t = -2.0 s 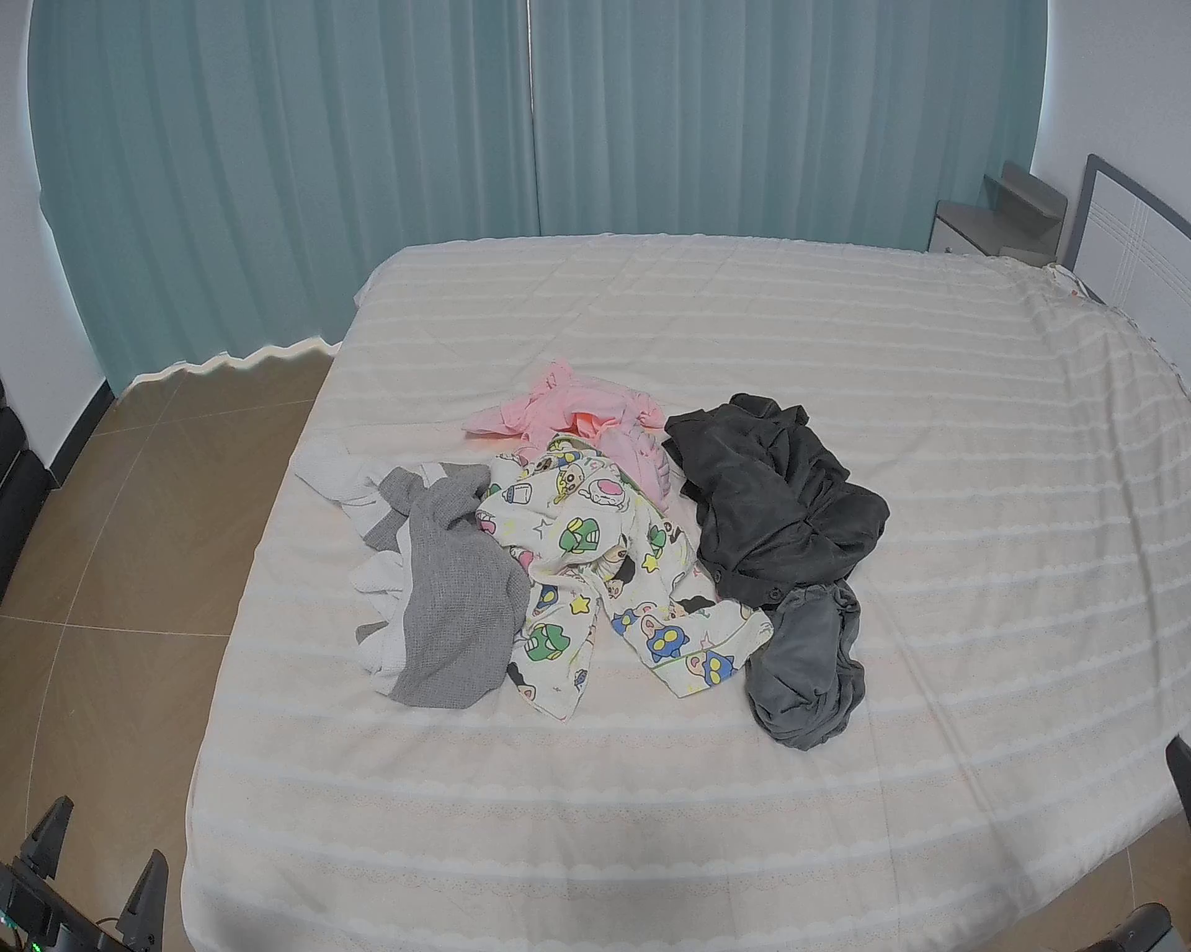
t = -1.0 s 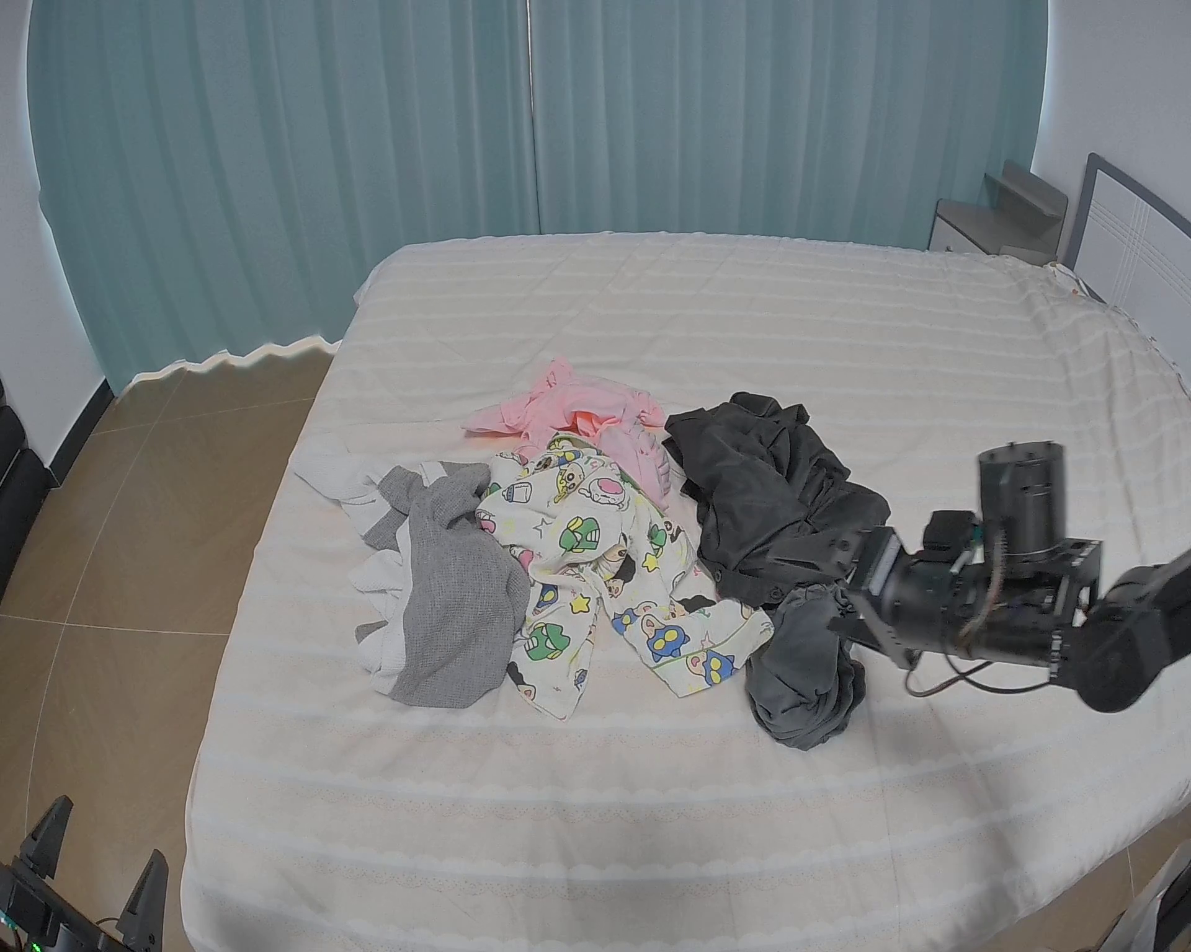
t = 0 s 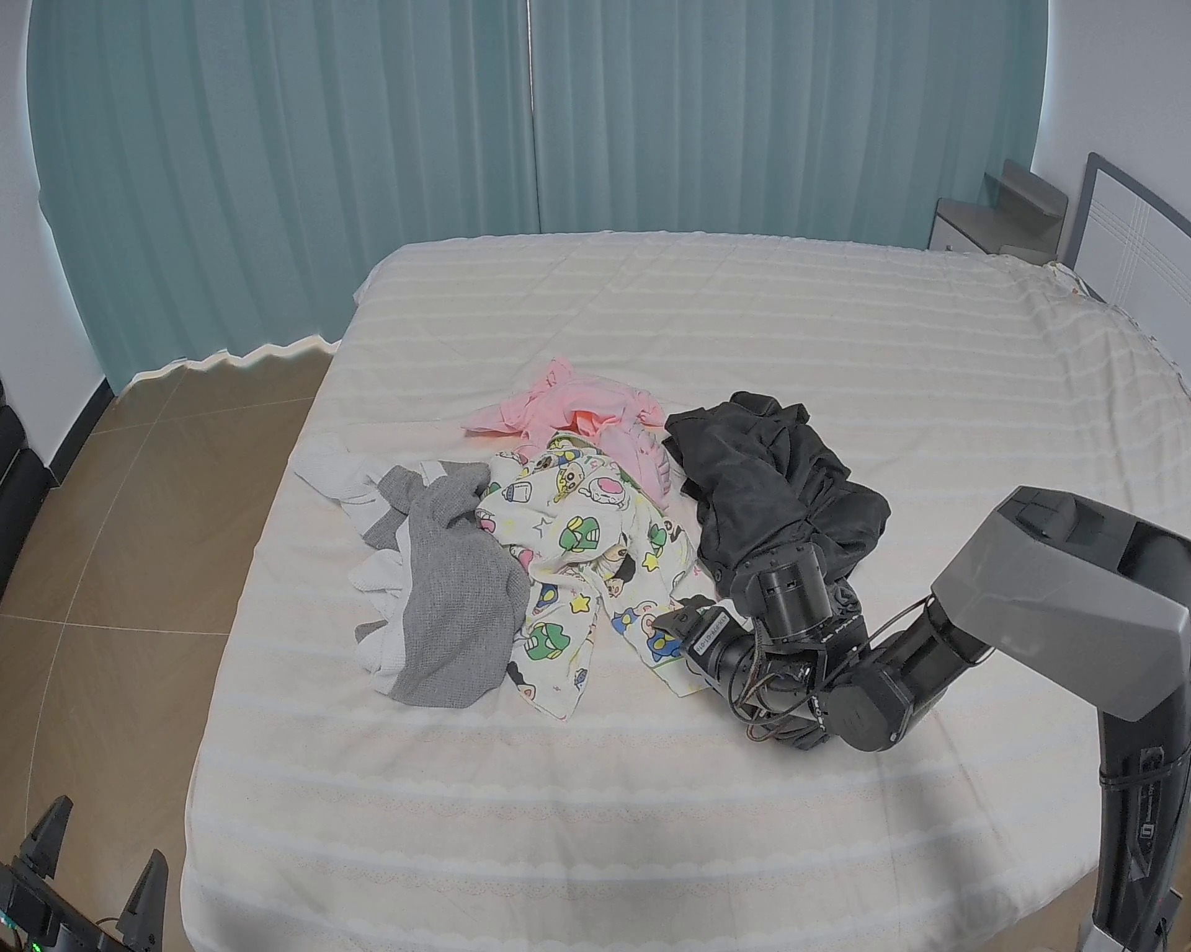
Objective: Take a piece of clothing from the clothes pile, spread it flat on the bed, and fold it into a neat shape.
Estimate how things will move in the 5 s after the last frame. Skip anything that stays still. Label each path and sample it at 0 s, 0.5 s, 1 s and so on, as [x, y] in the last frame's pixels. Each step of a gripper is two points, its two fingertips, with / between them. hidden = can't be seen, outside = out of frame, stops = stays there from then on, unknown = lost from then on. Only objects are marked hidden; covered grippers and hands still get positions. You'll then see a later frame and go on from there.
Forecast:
cartoon-print pajama shirt: [599, 560] [599, 560] [601, 560] [622, 557] [669, 549] [708, 534] [706, 492] [670, 472] [642, 472] [690, 444] [719, 436]
robot's left gripper: [67, 805]/[152, 857] [67, 805]/[152, 857] [67, 805]/[153, 857] [67, 805]/[153, 857] [67, 805]/[153, 857] [39, 775]/[119, 841] [76, 654]/[134, 774] [310, 536]/[403, 632] [422, 531]/[536, 618] [431, 519]/[552, 570] [466, 525]/[584, 568]
robot's right gripper: [657, 615]/[714, 676] [649, 593]/[705, 645] [687, 626]/[690, 628] [718, 578]/[721, 582] [734, 458]/[739, 462] [779, 251]/[783, 258] [765, 185]/[769, 192] [683, 115]/[688, 124] [636, 146]/[643, 154] [717, 98]/[722, 107] [771, 59]/[775, 69]

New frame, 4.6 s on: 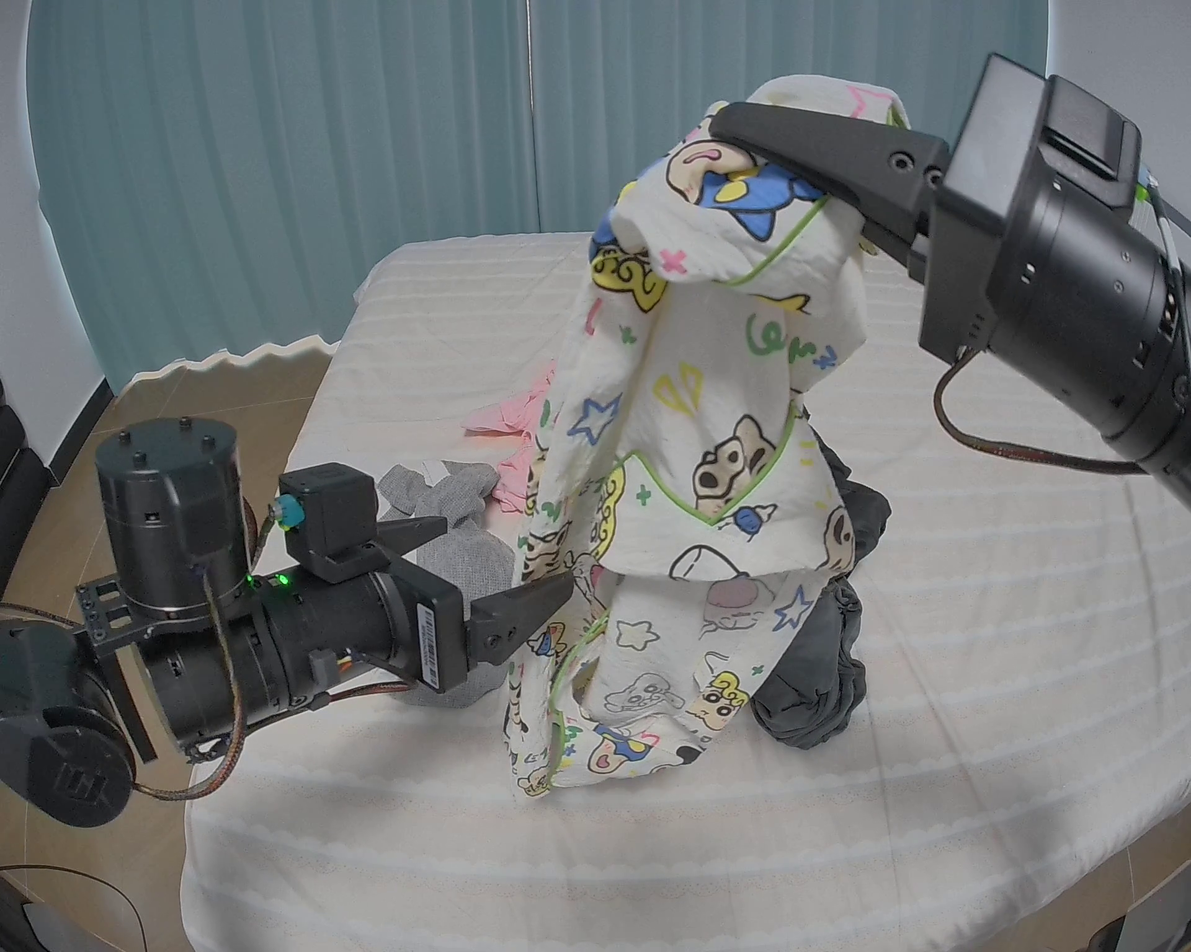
cartoon-print pajama shirt: [703, 437] [723, 436] [742, 434] [749, 434] [737, 435] [741, 440] [763, 476] [751, 498] [699, 439] [653, 411] [640, 470]
robot's left gripper: [435, 521]/[555, 570] [475, 542]/[591, 585] [515, 573]/[623, 619] [527, 611]/[622, 670] [521, 622]/[606, 684] [560, 651]/[589, 672] [546, 655]/[549, 658] [413, 517]/[417, 518] [302, 358]/[306, 357] [164, 137]/[169, 134] [123, 248]/[126, 246]
robot's right gripper: [736, 85]/[740, 94] [779, 50]/[782, 60] [809, 38]/[812, 48] [810, 44]/[813, 55] [805, 42]/[808, 53] [803, 45]/[805, 55] [862, 122]/[864, 130] [964, 224]/[965, 229] [1028, 190]/[1029, 195] [1096, 116]/[1096, 121] [1085, 286]/[1085, 290]

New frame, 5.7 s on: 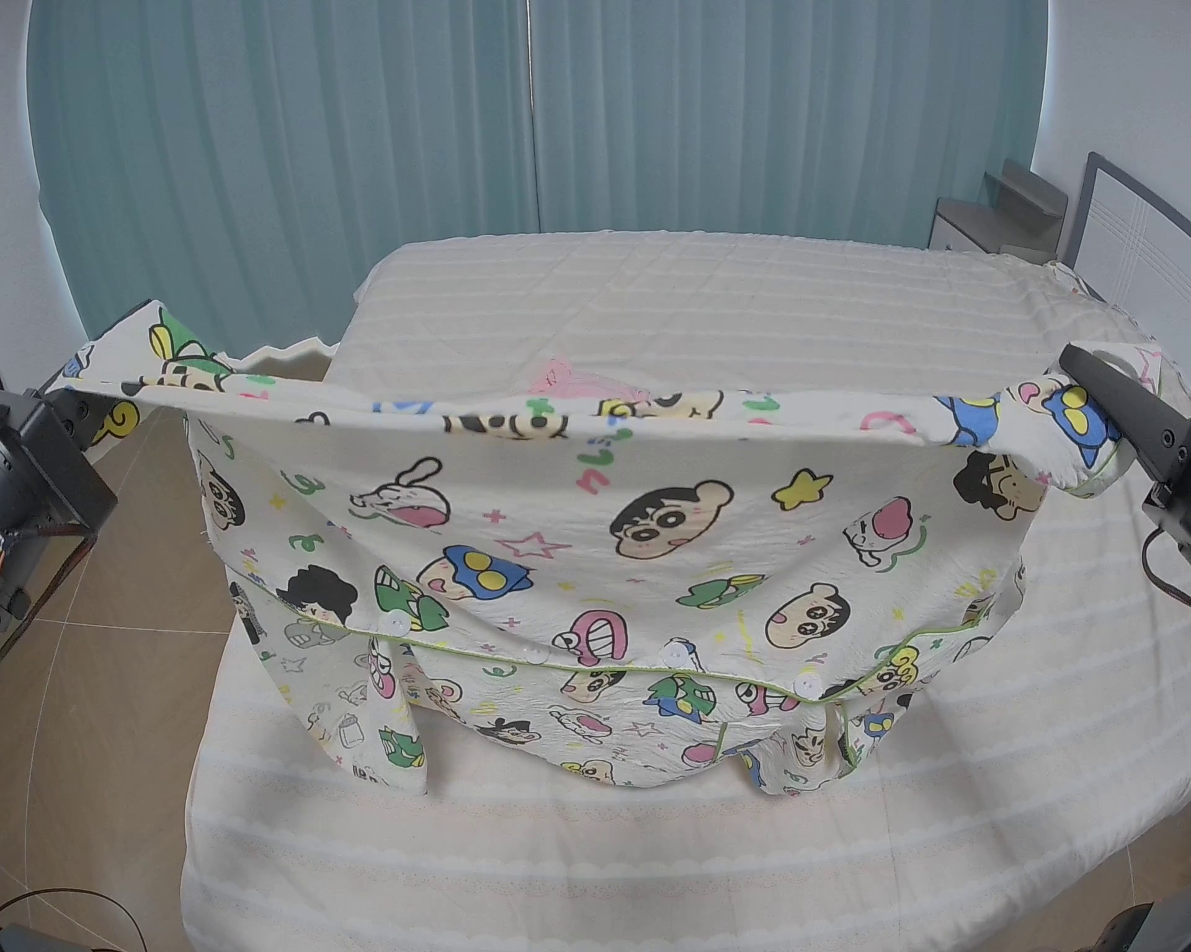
cartoon-print pajama shirt: [622, 554] [629, 528] [625, 612] [631, 622] [633, 628] stops
robot's left gripper: [132, 309]/[135, 308] [126, 311]/[129, 310] [139, 394]/[143, 394] [128, 432]/[131, 433] [127, 436]/[130, 436] [129, 440]/[132, 441] stops
robot's right gripper: [1079, 338]/[1078, 340] [1103, 321]/[1102, 323] [1122, 318]/[1120, 320] [1127, 321]/[1125, 322] [1137, 318]/[1135, 319] [1140, 317]/[1138, 318] stops

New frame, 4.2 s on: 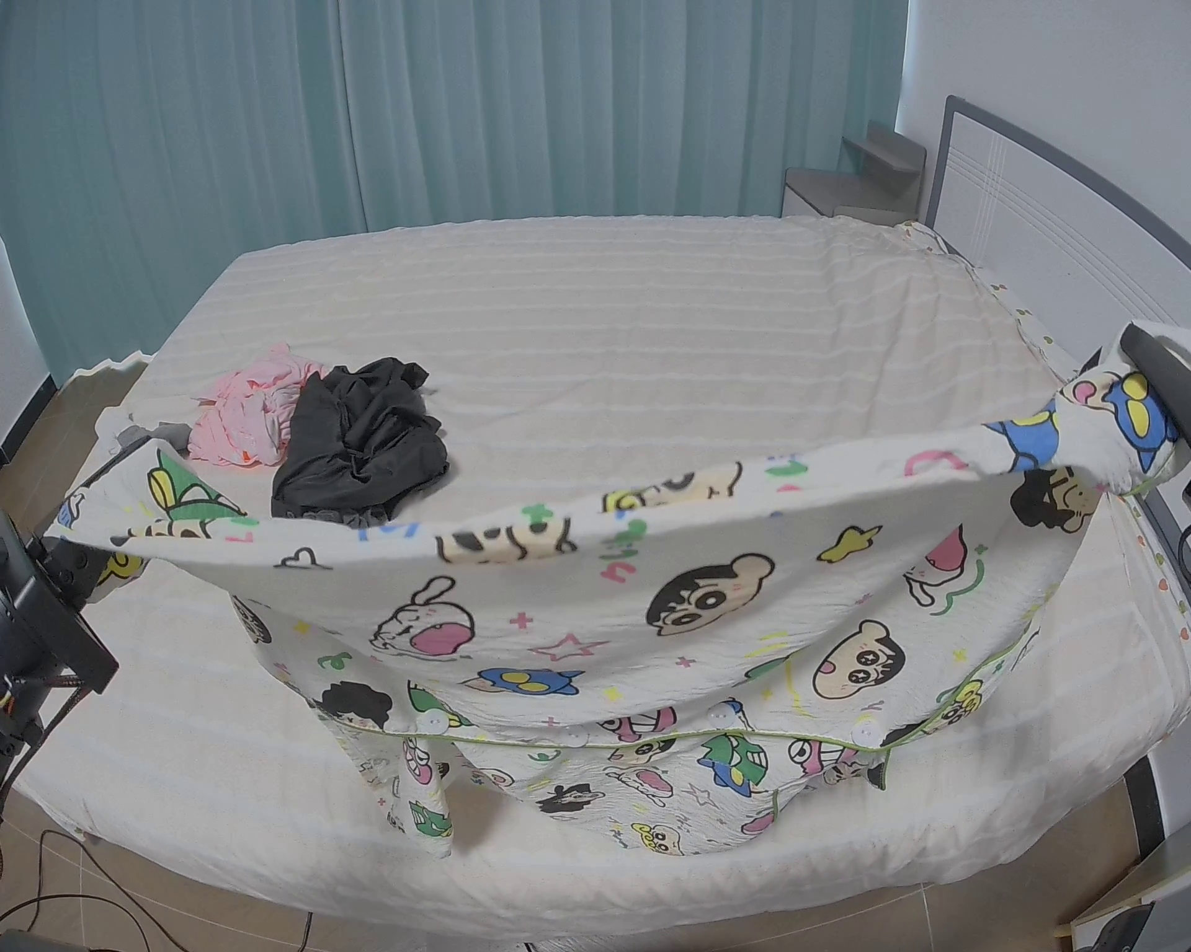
cartoon-print pajama shirt: [633, 640] [633, 635] [634, 631] [631, 612] [636, 617] [629, 606] [631, 576] [631, 692] [640, 742] [636, 736] [653, 694]
robot's left gripper: [132, 448]/[135, 449] [132, 447]/[135, 449] [133, 449]/[136, 450] [123, 441]/[126, 442] [88, 419]/[91, 420] [57, 395]/[59, 396] [31, 381]/[32, 381] [37, 455]/[38, 458] [61, 519]/[62, 523] [141, 558]/[144, 562] [256, 498]/[260, 499]
robot's right gripper: [1143, 316]/[1141, 317] [1148, 314]/[1146, 315] [1148, 314]/[1146, 315] [1155, 311]/[1153, 312] [1189, 300]/[1187, 300] outside outside outside outside [1150, 428]/[1148, 426] [1070, 403]/[1070, 403]

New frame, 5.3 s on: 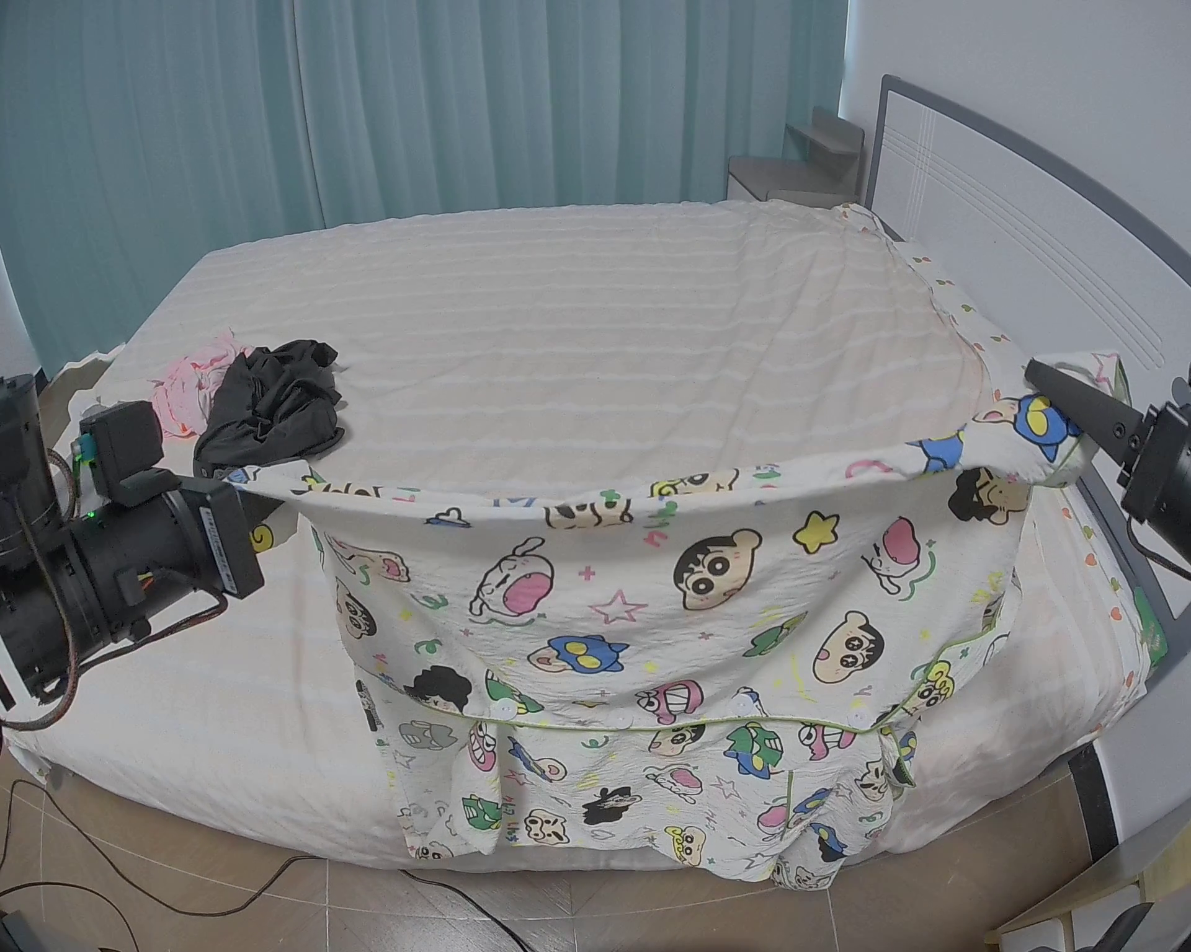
cartoon-print pajama shirt: [655, 664] [649, 690] [651, 710] [647, 724] [642, 738] [640, 733] stops
robot's left gripper: [285, 465]/[290, 465] [339, 450]/[344, 450] [395, 461]/[399, 461] [431, 505]/[435, 505] [443, 509]/[448, 508] [392, 509]/[469, 491] [312, 493]/[384, 472] [299, 532]/[372, 510] [330, 630]/[405, 597] [296, 709]/[345, 652] [272, 703]/[315, 644]
robot's right gripper: [1038, 353]/[1039, 354] [968, 347]/[970, 348] [907, 371]/[910, 373] [854, 435]/[857, 436] [819, 443]/[822, 445] [794, 458]/[842, 487] [854, 455]/[896, 495] [889, 479]/[927, 528] [926, 540]/[956, 595] [892, 612]/[919, 649] [859, 646]/[888, 679]

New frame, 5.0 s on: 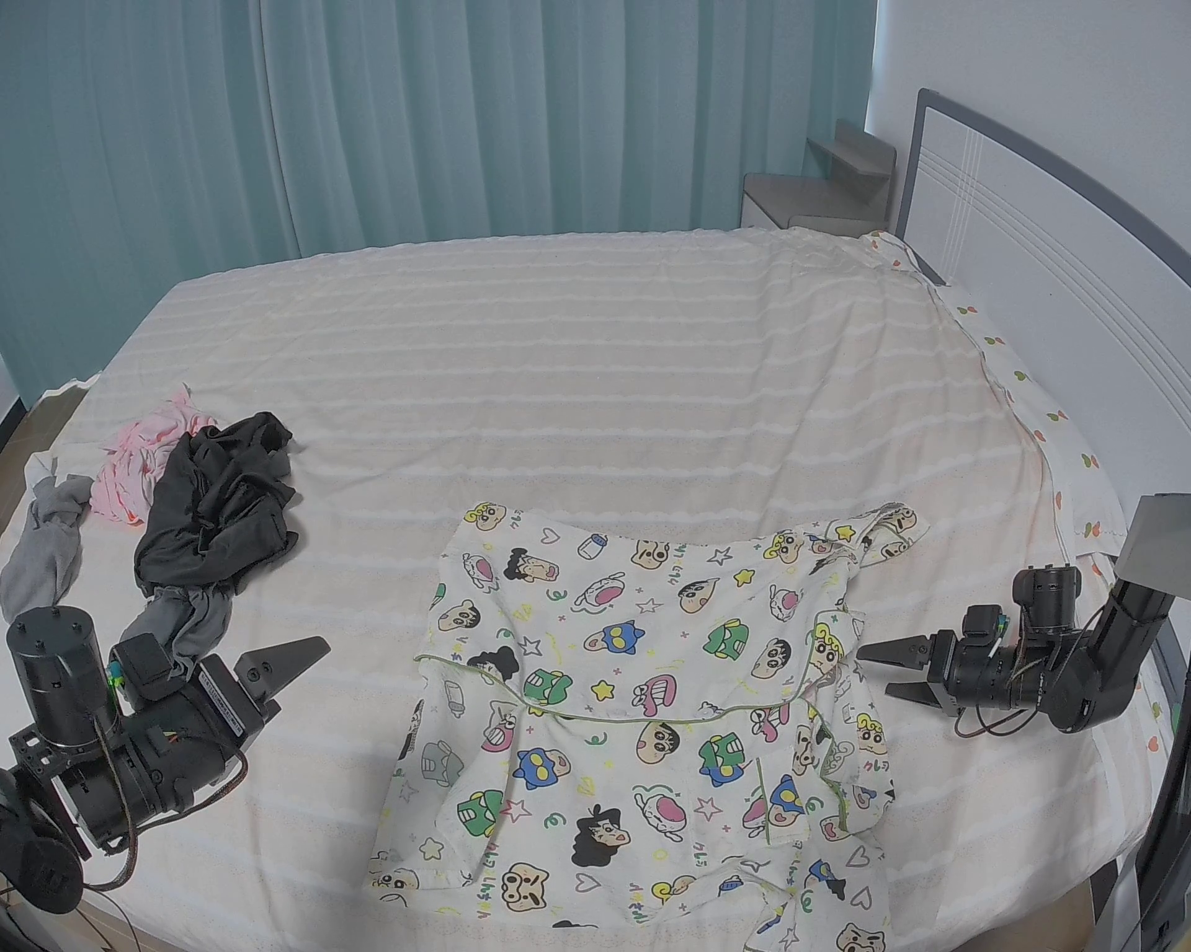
cartoon-print pajama shirt: [640, 725] [640, 725] [642, 725] [651, 724] [670, 722] [683, 717] stops
robot's right gripper: [859, 646]/[888, 679] [842, 678]/[873, 704] [850, 696]/[852, 698] [899, 674]/[900, 675] [968, 645]/[969, 646] [992, 632]/[993, 633] [994, 606]/[1016, 627] [958, 512]/[984, 558] [854, 471]/[888, 530] [817, 471]/[852, 528] [788, 398]/[820, 452]

